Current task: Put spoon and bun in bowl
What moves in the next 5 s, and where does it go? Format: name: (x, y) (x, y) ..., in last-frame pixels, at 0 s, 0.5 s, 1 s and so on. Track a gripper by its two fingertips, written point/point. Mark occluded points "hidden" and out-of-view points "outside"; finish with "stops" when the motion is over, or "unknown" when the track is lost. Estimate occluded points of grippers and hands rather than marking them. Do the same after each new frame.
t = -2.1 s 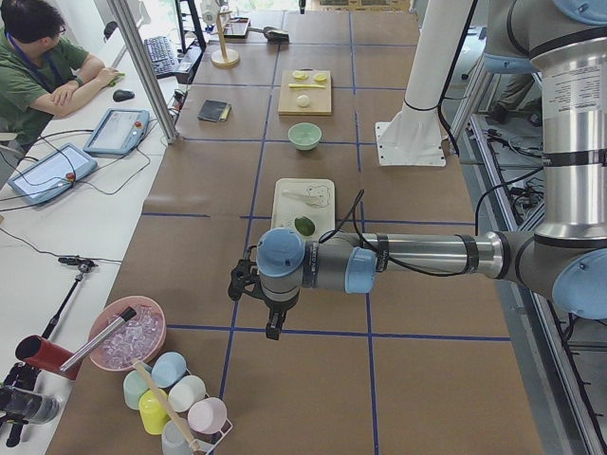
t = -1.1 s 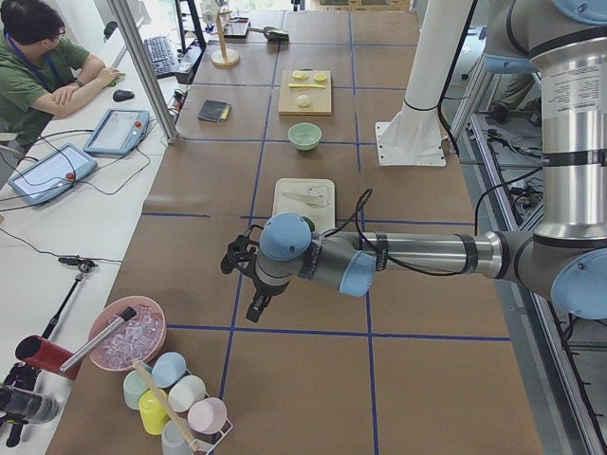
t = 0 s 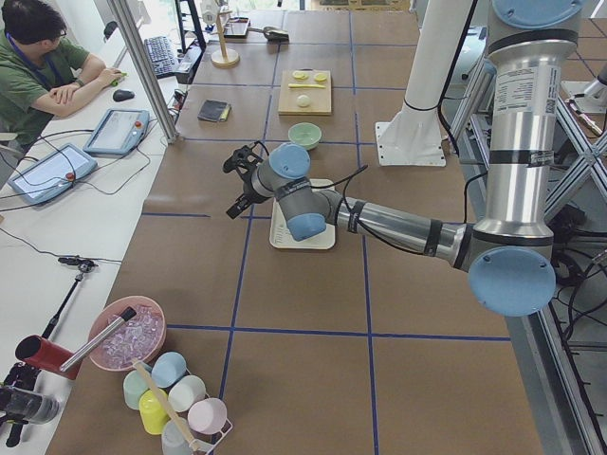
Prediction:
white spoon: hidden hidden (303, 197) (303, 197) (302, 195) (299, 191) (295, 163) (295, 143) stops
robot's left gripper: (232, 213)/(253, 194) (261, 197)/(273, 179) (289, 199)/(297, 182) (293, 202)/(301, 186) (295, 199)/(298, 191) (291, 194)/(292, 193) (284, 172)/(284, 171) (288, 138)/(288, 136) (294, 139)/(293, 135) (286, 148)/(289, 132) (230, 187)/(248, 172)
robot's right gripper: (281, 8)/(279, 0) (281, 8)/(279, 1) (281, 8)/(279, 1) (281, 8)/(279, 1) (281, 8)/(279, 1) (281, 8)/(279, 1) (281, 8)/(279, 1) (281, 8)/(279, 1) (281, 8)/(279, 1) (280, 11)/(277, 3) (279, 26)/(273, 19)

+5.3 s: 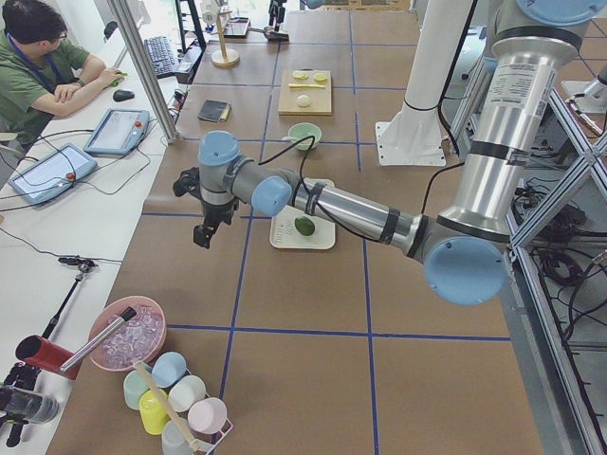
round white bun: (303, 100) (303, 100) (303, 100) (303, 100) (303, 100) (303, 100) (303, 100) (304, 106) (306, 118) (308, 130) (308, 136)
robot's left gripper: (207, 243)/(227, 222) (213, 335)/(231, 301) (247, 357)/(265, 322) (244, 353)/(263, 319) (244, 353)/(263, 319) (244, 353)/(263, 319) (244, 353)/(263, 319) (244, 352)/(263, 319) (243, 352)/(262, 318) (243, 348)/(262, 314) (243, 345)/(262, 312)
robot's right gripper: (278, 33)/(273, 27) (282, 54)/(278, 49) (298, 79)/(293, 69) (304, 96)/(299, 85) (303, 101)/(299, 92) (305, 103)/(303, 98) (305, 103)/(304, 99) (305, 101)/(304, 100) (302, 106)/(302, 106) (306, 127)/(306, 126) (310, 133)/(308, 125)

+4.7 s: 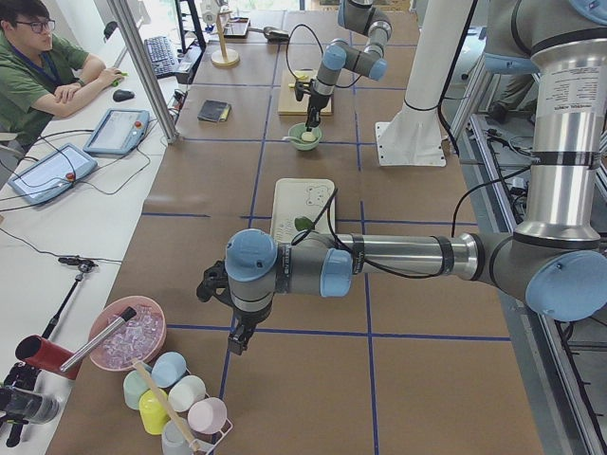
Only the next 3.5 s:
robot's left gripper: (243, 346)/(263, 313) (243, 346)/(263, 313) (248, 351)/(266, 317) (251, 347)/(263, 311) (249, 335)/(261, 299) stops
robot's right gripper: (309, 131)/(309, 129) (305, 126)/(302, 114) (275, 80)/(270, 70) (264, 22)/(257, 14) (283, 5)/outside (295, 3)/outside (297, 5)/outside (296, 10)/(293, 3)

